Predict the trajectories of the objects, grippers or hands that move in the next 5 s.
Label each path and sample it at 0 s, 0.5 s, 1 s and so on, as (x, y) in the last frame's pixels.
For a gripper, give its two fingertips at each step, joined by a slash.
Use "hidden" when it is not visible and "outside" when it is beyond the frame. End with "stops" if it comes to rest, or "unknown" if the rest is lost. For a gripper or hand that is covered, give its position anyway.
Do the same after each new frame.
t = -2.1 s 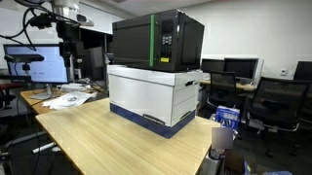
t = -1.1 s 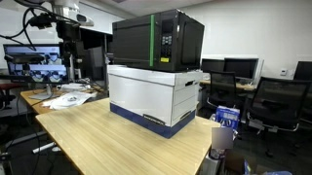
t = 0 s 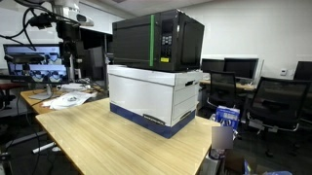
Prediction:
gripper: (78, 69)/(69, 68) (78, 69)/(69, 68) (88, 70)/(78, 69) (98, 67)/(88, 68) (105, 52)/(95, 54) (116, 45)/(106, 49) (130, 40)/(120, 45) (145, 37)/(134, 43) (151, 43)/(140, 48) (156, 43)/(143, 48) (159, 41)/(147, 45)

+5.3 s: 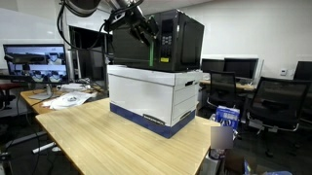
black microwave door with green handle: (135, 41) (135, 41) (129, 40) (119, 39) (107, 39) (101, 38) (98, 38) (95, 37) stops
gripper: (158, 43)/(149, 46) (156, 45)/(152, 46) (141, 44)/(138, 45) (118, 44)/(113, 46) (94, 48)/(85, 53) (67, 38)/(56, 42) (55, 24)/(44, 27) (64, 7)/(52, 10) (81, 6)/(69, 9) (94, 2)/(85, 6) (113, 3)/(106, 9)

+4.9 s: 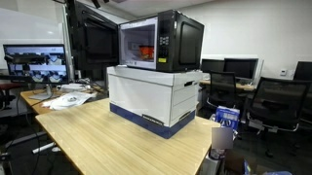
black microwave door with green handle: (95, 37) (95, 37) (96, 37) (96, 37) (86, 38) (83, 38) (81, 39) (80, 39) stops
gripper: (107, 2)/(99, 7) (120, 7)/(115, 14) (124, 17)/(119, 24) (123, 29)/(121, 31) (109, 37)/(109, 37) (106, 37)/(106, 37) (100, 36)/(100, 36) (92, 34)/(92, 33) (92, 35)/(92, 35) (84, 36)/(84, 36) (85, 30)/(84, 29)

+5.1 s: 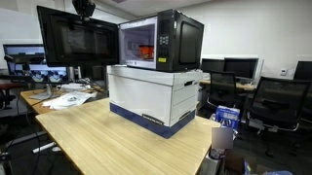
gripper: (86, 27)/(86, 27) (101, 26)/(100, 26) (116, 41)/(111, 42) (122, 46)/(112, 49) (128, 45)/(115, 50) (130, 43)/(118, 48) (139, 42)/(126, 48) (143, 41)/(130, 48) (143, 37)/(131, 44) (144, 40)/(132, 46) (142, 32)/(130, 42)

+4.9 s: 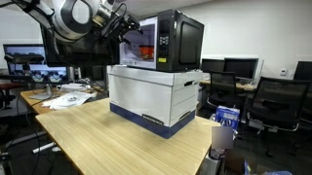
gripper: (142, 34)/(130, 44) (144, 24)/(133, 37) (146, 39)/(135, 52) (144, 41)/(134, 54) (144, 41)/(134, 54) (144, 41)/(134, 54) (144, 41)/(134, 54) (143, 41)/(132, 54) (142, 39)/(132, 52) (147, 38)/(136, 51) (148, 39)/(138, 52)

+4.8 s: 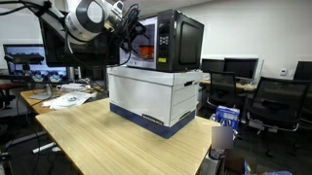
gripper: (148, 40)/(137, 53) (148, 40)/(138, 53) (148, 46)/(138, 58) (148, 48)/(139, 61) (148, 47)/(139, 59) (150, 42)/(141, 54) (152, 42)/(143, 55) (153, 48)/(148, 55) (151, 50)/(150, 51) (147, 48)/(146, 49) (142, 45)/(141, 46)

